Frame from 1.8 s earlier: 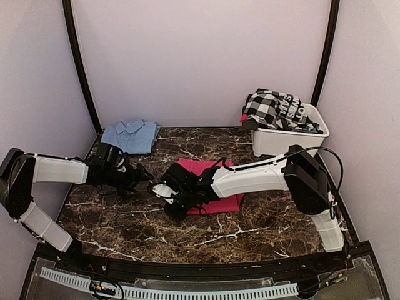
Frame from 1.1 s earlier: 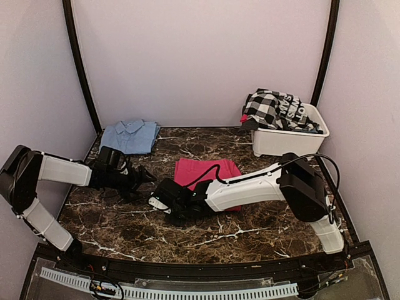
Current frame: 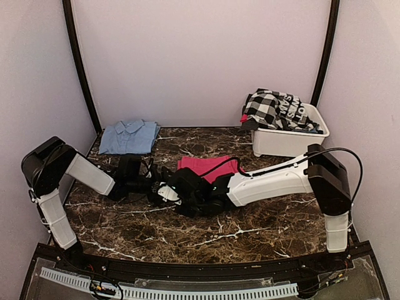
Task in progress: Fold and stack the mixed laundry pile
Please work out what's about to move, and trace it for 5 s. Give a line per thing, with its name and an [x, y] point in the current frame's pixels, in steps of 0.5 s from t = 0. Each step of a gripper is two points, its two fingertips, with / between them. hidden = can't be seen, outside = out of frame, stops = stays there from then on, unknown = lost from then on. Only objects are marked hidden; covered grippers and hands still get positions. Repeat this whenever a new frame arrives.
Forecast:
folded red garment: [208, 182] [208, 182] [208, 182] [181, 152] [161, 133] [153, 125] [147, 122] [139, 126] [137, 131] stops
robot's left gripper: [172, 196]/[181, 179] [181, 193]/[186, 180] [185, 183]/[186, 180] [163, 146]/[165, 145] [152, 122]/[154, 122] [146, 113]/[148, 113] [142, 109]/[145, 109] [126, 117]/[128, 118] [112, 126]/[121, 128] [90, 116]/[109, 115] [119, 110]/[141, 106]
robot's right gripper: [177, 199]/[178, 198] [175, 195]/[175, 194] [171, 194]/[174, 189] [197, 183]/[209, 169] [204, 194]/[220, 177] [203, 195]/[220, 176] [201, 197]/[217, 179] [196, 197]/[212, 179] [197, 196]/[213, 179] [231, 148]/[254, 138] [272, 88]/[294, 90]

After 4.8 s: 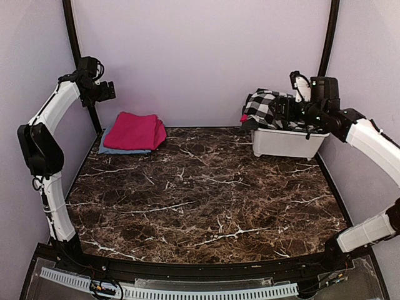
dark blue t-shirt: hidden hidden [306, 131] [306, 131] [306, 131] [306, 131] [306, 131] [303, 127] [313, 106] [309, 89] [270, 99]
black-and-white checkered shirt: [279, 112] [279, 112] [281, 110] [291, 101] [284, 110] [282, 111] [282, 111] [280, 111] stops
robot's left gripper: [95, 101]/[115, 96] [124, 128]/[145, 123] [123, 124]/[144, 118] [125, 125]/[145, 118] [126, 124]/[146, 118] [126, 124]/[146, 118] [127, 126]/[147, 120] [127, 127]/[147, 120] [128, 126]/[148, 119] [129, 124]/[148, 116] [127, 120]/[146, 111]
robot's right gripper: [267, 106]/[290, 105] [267, 103]/[287, 106] [271, 105]/[272, 106] [288, 83]/[291, 84] [290, 96]/[291, 96] [295, 98]/[307, 101] [303, 127]/[318, 130] [306, 127]/[307, 127] [318, 55]/[319, 56] [327, 9]/[328, 9] outside

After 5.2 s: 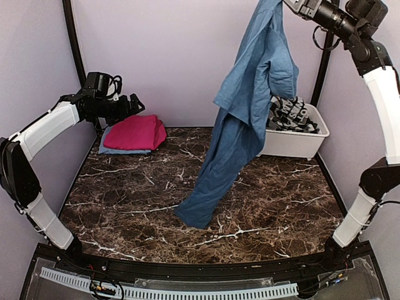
dark blue t-shirt: [244, 114] [250, 116] [248, 113] [232, 112] [224, 139] [217, 168] [213, 192] [213, 195] [214, 196] [197, 190] [189, 186]
robot's left gripper: [125, 118]/[144, 108] [154, 114]/[170, 112] [218, 103]/[234, 115] [216, 102]/[216, 102] [156, 31]/[156, 31] [192, 105]/[192, 105] [237, 168]/[239, 168] [188, 160]/[199, 158] [172, 189]/[182, 186] [145, 169]/[155, 164] [135, 161]/[149, 155]
robot's right gripper: outside [271, 11]/[271, 11] [248, 23]/[248, 24] [243, 27]/[243, 27] [222, 58]/[223, 58] [264, 113]/[264, 113] [277, 153]/[291, 154] [257, 166]/[268, 162] [226, 202]/[237, 194] [224, 210]/[235, 203] [205, 222]/[213, 210]

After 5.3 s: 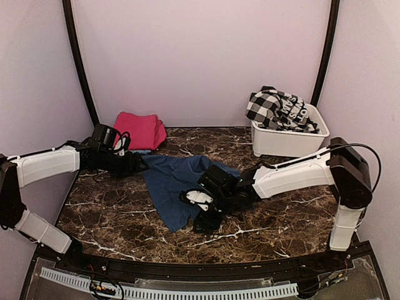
dark blue t-shirt: [189, 186] [189, 186] [190, 184] [191, 183] [202, 174] [211, 148] [204, 119] [209, 139] [209, 140] [201, 105] [208, 95]
robot's left gripper: [135, 173]/[149, 168] [139, 187]/[152, 183] [157, 211]/[171, 215] [178, 223]/[186, 227] [147, 187]/[147, 187] [114, 109]/[115, 109] [54, 64]/[55, 64] [53, 56]/[53, 56] [83, 65]/[84, 65] [74, 26]/[74, 26] [29, 11]/[29, 11]
robot's right gripper: [194, 232]/[202, 218] [194, 224]/[195, 222] [218, 185]/[219, 184] [234, 174]/[235, 174] [264, 153]/[264, 153] [289, 79]/[290, 78] [361, 25]/[361, 25] [383, 18]/[383, 18] [317, 29]/[318, 29] outside outside

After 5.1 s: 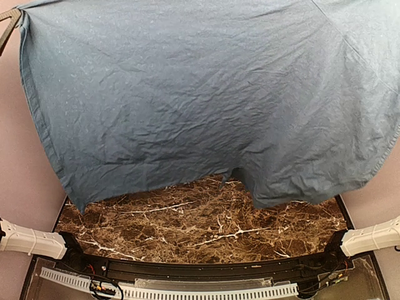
dark blue t-shirt: [209, 94] [192, 172] [182, 203] [180, 206] [180, 206] [181, 206] [184, 204] [191, 201] stops
black-and-white checkered shirt: hidden [279, 112] [279, 112] [279, 112] [279, 112] [279, 112] [280, 112] [283, 110] [287, 112] stops
robot's left gripper: [25, 10]/[25, 10] [92, 64]/[92, 64] [113, 144]/[114, 144] [99, 144]/[115, 140] [114, 150]/[130, 147] [129, 167]/[143, 163] [133, 173]/[147, 170] [132, 173]/[146, 169] [113, 188]/[127, 180] [100, 225]/[113, 215] [121, 188]/[135, 178]
robot's right gripper: outside [290, 27]/[290, 26] [231, 120]/[232, 120] [216, 112]/[234, 100] [234, 156]/[246, 150] [241, 192]/[251, 189] [251, 175]/[260, 173] [260, 164]/[271, 161] [237, 178]/[250, 171] [240, 218]/[253, 209] [247, 190]/[262, 188]

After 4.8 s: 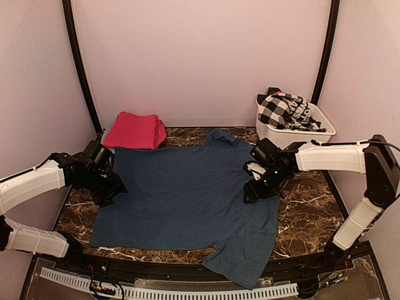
robot's left gripper: [114, 201]/[127, 191] [132, 181]/[144, 172] [133, 179]/[145, 171] [126, 179]/[138, 171] [122, 208]/[134, 201] [116, 227]/[127, 220] [110, 227]/[121, 219] [109, 226]/[120, 217] [103, 235]/[116, 225] [97, 248]/[108, 237] [96, 249]/[104, 242]
robot's right gripper: [244, 202]/[259, 197] [239, 169]/[251, 169] [258, 177]/[270, 179] [262, 178]/[275, 180] [251, 212]/[264, 210] [262, 239]/[276, 238] [270, 238]/[283, 240] [271, 250]/[283, 251] [274, 249]/[274, 249] [273, 246]/[273, 246] [273, 245]/[273, 245]

